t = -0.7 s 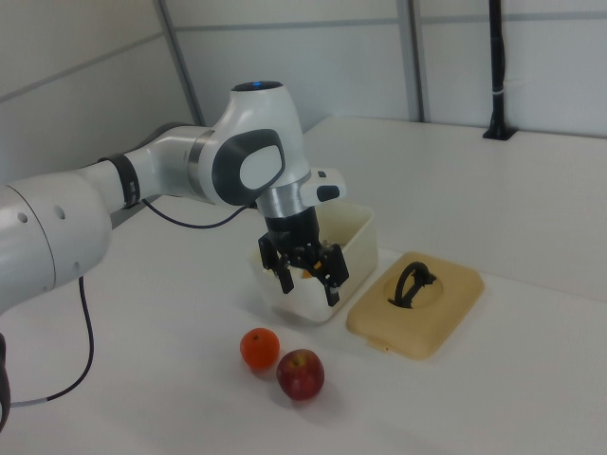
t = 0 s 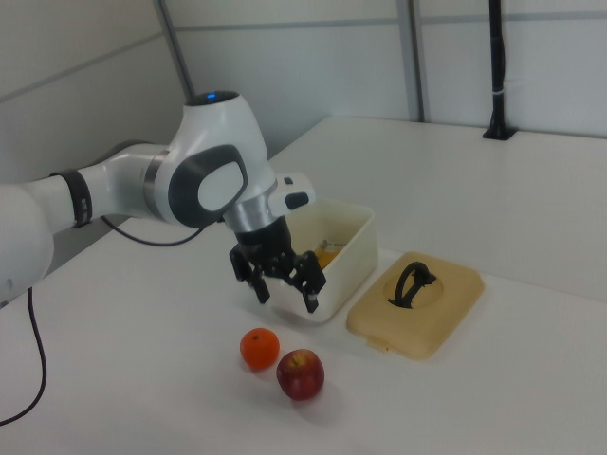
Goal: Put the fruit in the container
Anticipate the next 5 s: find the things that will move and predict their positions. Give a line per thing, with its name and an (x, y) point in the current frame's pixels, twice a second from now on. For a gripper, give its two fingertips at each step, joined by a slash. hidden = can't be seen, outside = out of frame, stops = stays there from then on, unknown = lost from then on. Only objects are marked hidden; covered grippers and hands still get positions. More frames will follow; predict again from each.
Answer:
red apple: (301, 374) (301, 374) (301, 375) (302, 377) (299, 331) (296, 277) (304, 243) (328, 255) stops
gripper: (313, 308)/(269, 301) (306, 357)/(260, 349) (325, 378)/(281, 371) (325, 386)/(281, 381) (331, 373)/(292, 368) (339, 285)/(301, 279) (312, 252)/(277, 244) (304, 271)/(266, 262) (271, 324)/(231, 315) (262, 347)/(221, 345) (279, 346)/(240, 347)

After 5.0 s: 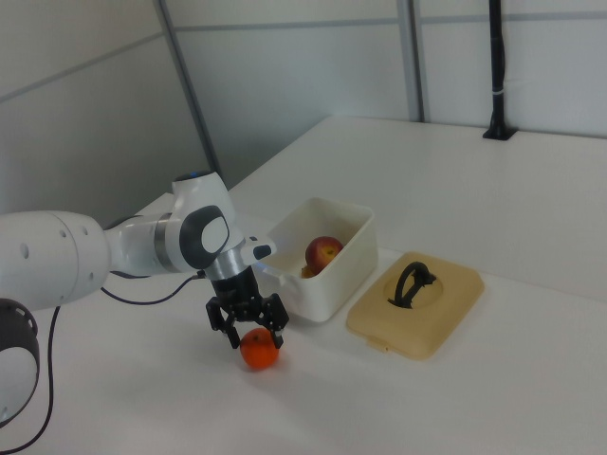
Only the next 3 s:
orange: (260, 349) (264, 329) (270, 311) (285, 302) (300, 294) (312, 287) (312, 287)
gripper: (279, 346)/(239, 346) (278, 347)/(246, 348) (285, 296)/(253, 296) (301, 246)/(269, 244) (312, 250)/(276, 244) (292, 273)/(254, 269) (301, 288)/(262, 282)

